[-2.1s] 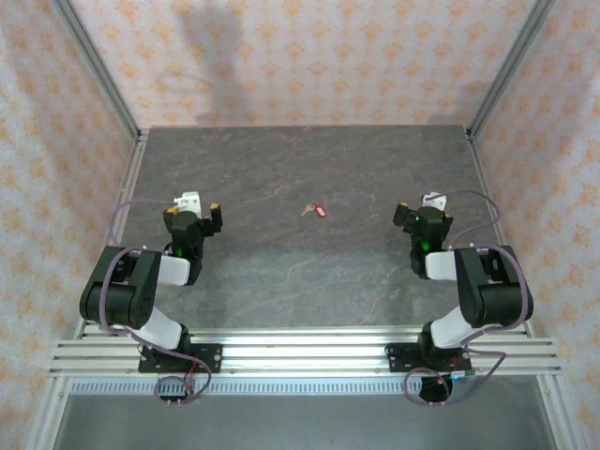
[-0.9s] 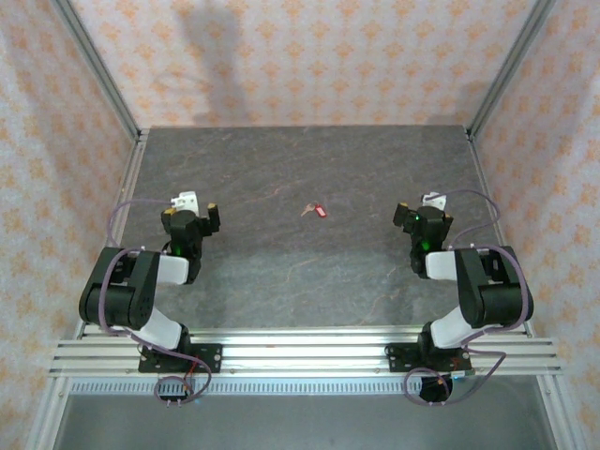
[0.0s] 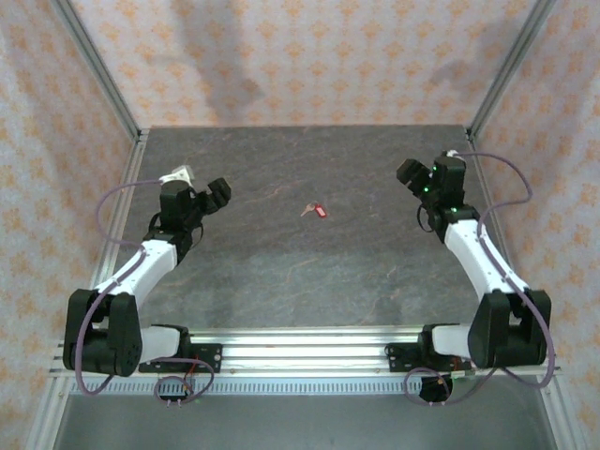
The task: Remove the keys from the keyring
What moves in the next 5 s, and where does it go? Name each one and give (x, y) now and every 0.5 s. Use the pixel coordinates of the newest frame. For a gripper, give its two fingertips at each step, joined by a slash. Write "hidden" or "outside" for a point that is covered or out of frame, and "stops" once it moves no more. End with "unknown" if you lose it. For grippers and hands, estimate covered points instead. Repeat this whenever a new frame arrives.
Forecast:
red key tag: (320, 211) (320, 211) (320, 211) (318, 212) (310, 217) stops
silver key: (308, 209) (308, 209) (308, 209) (307, 210) (300, 212) (300, 212) (300, 211) (298, 211) (296, 211) stops
robot's left gripper: (197, 195)/(222, 183) (237, 212)/(257, 205) (240, 227)/(259, 220) (239, 233)/(258, 225) (239, 234)/(257, 226) stops
robot's right gripper: (407, 167)/(427, 183) (347, 183)/(362, 190) (313, 193)/(329, 198) (306, 204)/(320, 207) (302, 211)/(315, 213) (304, 204)/(316, 206) (303, 204)/(315, 206) (306, 205)/(312, 206) (308, 206)/(310, 206) (301, 206)/(309, 207) (296, 207)/(304, 209)

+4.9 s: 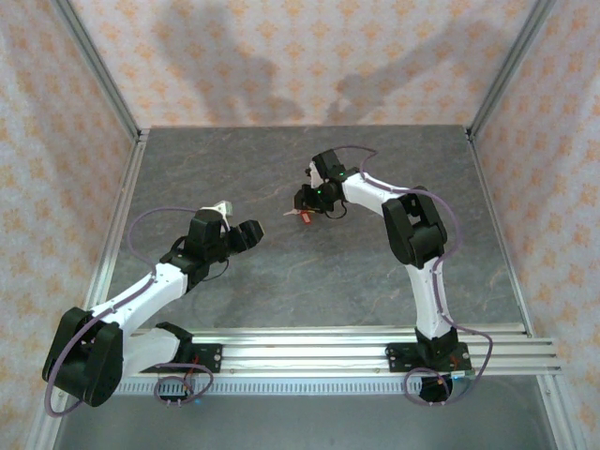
silver key: (292, 212) (298, 212) (301, 210) (304, 209) (307, 207) (306, 212) (298, 218) (299, 219) (299, 218) (299, 217) (298, 211)
robot's left gripper: (244, 235)/(260, 228) (243, 237)/(260, 230) (244, 237)/(260, 230) (246, 238)/(262, 231) (257, 219)/(272, 215) (275, 203)/(284, 205) (287, 205)/(292, 207) (291, 203)/(294, 205) (299, 207)/(299, 208) (298, 206)/(299, 206) (296, 200)/(296, 200)
robot's right gripper: (296, 207)/(304, 209) (296, 206)/(307, 208) (301, 209)/(307, 210) (308, 212)/(309, 213) (312, 203)/(313, 203) (306, 207)/(307, 207) (301, 211)/(302, 211) (300, 213)/(300, 213) (300, 214)/(301, 214) (300, 213)/(302, 212) (300, 206)/(304, 203)

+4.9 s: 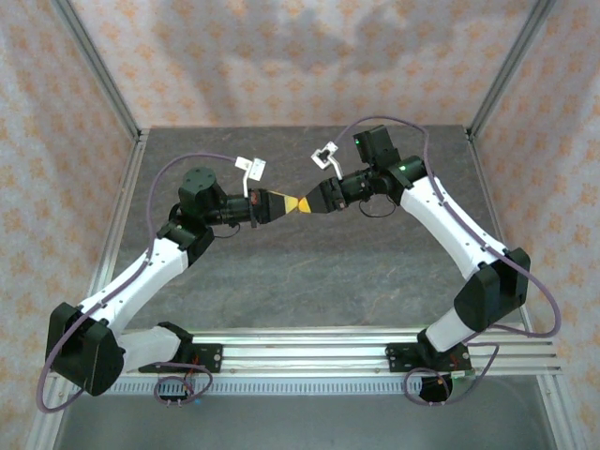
red key tag: hidden (306, 200) (299, 179) (301, 170) (299, 162) (297, 157) (297, 156) (295, 154) (294, 152) stops
silver key: (298, 212) (298, 206) (293, 187) (294, 179) (291, 177) stops
robot's left gripper: (297, 202)/(297, 202) (295, 198)/(295, 198) (290, 180)/(290, 180) (289, 170)/(290, 170) (288, 165)/(288, 165) (285, 159)/(285, 159) (284, 156)/(284, 156) (282, 154)/(282, 154) stops
robot's right gripper: (299, 208)/(303, 206) (308, 195)/(314, 191) (322, 191)/(334, 186) (299, 193)/(306, 181) (290, 195)/(296, 179) (283, 184)/(286, 167) (279, 179)/(280, 169) (280, 173)/(280, 172) stops

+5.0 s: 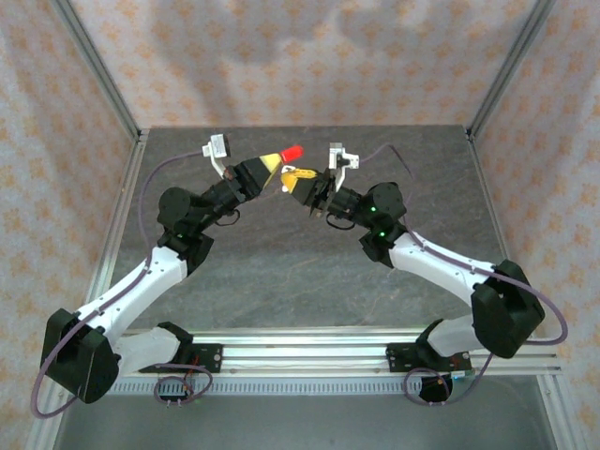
red key tag: (291, 154) (292, 159) (285, 163) (289, 216) (291, 224) (293, 230) hidden hidden hidden hidden (292, 220)
silver key: (287, 177) (288, 183) (283, 183) (296, 220) (297, 223) (297, 223) (296, 223) (296, 222) (296, 220) stops
robot's left gripper: (278, 156)/(278, 156) (279, 160)/(279, 160) (273, 167)/(273, 167) (262, 191)/(266, 188) (270, 214)/(276, 214) (268, 219)/(277, 223) (281, 215)/(288, 219) (291, 217)/(293, 218) (291, 218)/(293, 219) (290, 217)/(291, 217) (283, 214)/(287, 217)
robot's right gripper: (284, 176)/(284, 176) (284, 183)/(284, 183) (281, 187)/(281, 187) (299, 223)/(299, 223) (302, 223)/(302, 223) (298, 224)/(299, 223) (297, 222)/(298, 222) (297, 222)/(297, 222) (297, 222)/(297, 222) (295, 219)/(295, 219) (297, 216)/(297, 216)

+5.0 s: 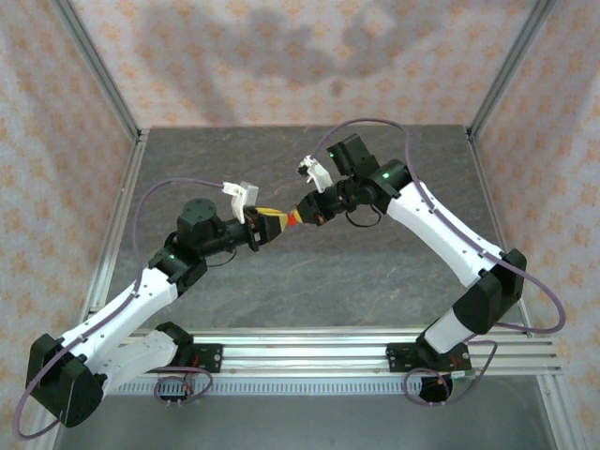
robot's left gripper: (283, 214)/(287, 217) (286, 216)/(292, 219) (286, 215)/(291, 218) (280, 210)/(287, 215) (282, 211)/(289, 215) (288, 211)/(290, 212) (288, 211)/(288, 211) (285, 209)/(289, 212) (268, 214)/(282, 224) (269, 206)/(284, 222) (273, 200)/(288, 218)

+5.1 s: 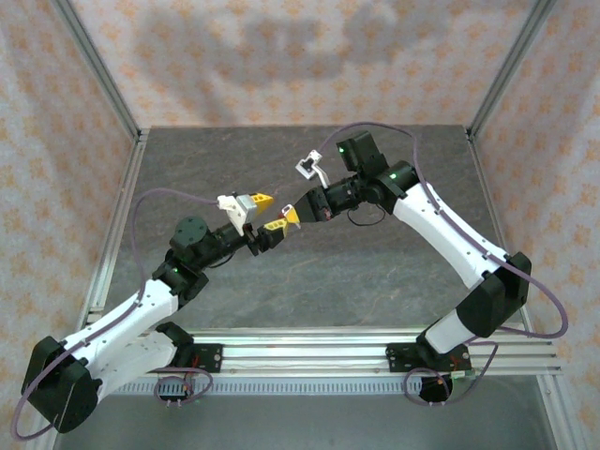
red key tag: (282, 218) (283, 218) (282, 217) (282, 216) (281, 213) (280, 206) (279, 206) hidden hidden hidden hidden
silver key: (291, 214) (291, 212) (291, 211) (291, 211) (291, 211) (292, 210) (293, 206) (297, 212) (300, 212) (302, 215) (303, 219)
robot's left gripper: (273, 199)/(288, 218) (275, 197)/(291, 216) (277, 197)/(293, 217) (277, 193)/(294, 214) (282, 197)/(292, 210) (285, 201)/(289, 206) (285, 203)/(285, 204) (286, 205)/(287, 206) (290, 208)/(290, 208) (291, 210)/(291, 210) (292, 213)/(293, 214)
robot's right gripper: (289, 219)/(289, 219) (289, 216)/(289, 216) (288, 215)/(288, 215) (288, 215)/(288, 215) (288, 215)/(288, 215) (288, 215)/(288, 215) (290, 210)/(290, 210) (294, 214)/(294, 214) (300, 215)/(300, 214) (299, 218)/(299, 218) (302, 222)/(302, 222)

